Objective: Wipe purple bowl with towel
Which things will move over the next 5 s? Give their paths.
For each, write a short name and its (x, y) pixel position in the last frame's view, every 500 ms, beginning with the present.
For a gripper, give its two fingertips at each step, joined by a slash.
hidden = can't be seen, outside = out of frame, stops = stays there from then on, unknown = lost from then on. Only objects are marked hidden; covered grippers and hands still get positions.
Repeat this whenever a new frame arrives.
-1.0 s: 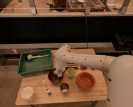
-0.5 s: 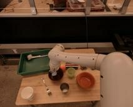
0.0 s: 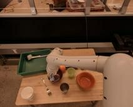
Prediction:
light blue towel: (53, 78) (53, 77) (53, 75) (53, 73) (54, 75) (56, 76) (59, 74) (55, 72) (53, 74) (57, 76) (60, 77)
purple bowl: (55, 75) (55, 75) (55, 75) (55, 75) (55, 75) (55, 75) (55, 75) (57, 74) (57, 73) (57, 74) (57, 75)
robot's right gripper: (51, 75)/(50, 75) (56, 76)/(55, 76) (57, 73)/(56, 73) (52, 70)/(51, 70) (50, 73)/(50, 73) (56, 73)/(55, 73) (59, 71)/(59, 71) (56, 68)/(55, 68) (52, 70)/(52, 70) (57, 74)/(56, 75) (61, 74)/(60, 74)

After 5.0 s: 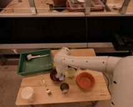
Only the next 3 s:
light blue towel: (60, 77) (57, 76) (54, 75) (54, 76) (56, 76) (55, 74) (55, 71)
robot's right gripper: (61, 74)/(60, 74) (59, 72)/(58, 72) (53, 71)/(52, 71) (53, 74)/(53, 74) (59, 74)/(58, 74) (60, 71)/(59, 71) (55, 69)/(54, 69)

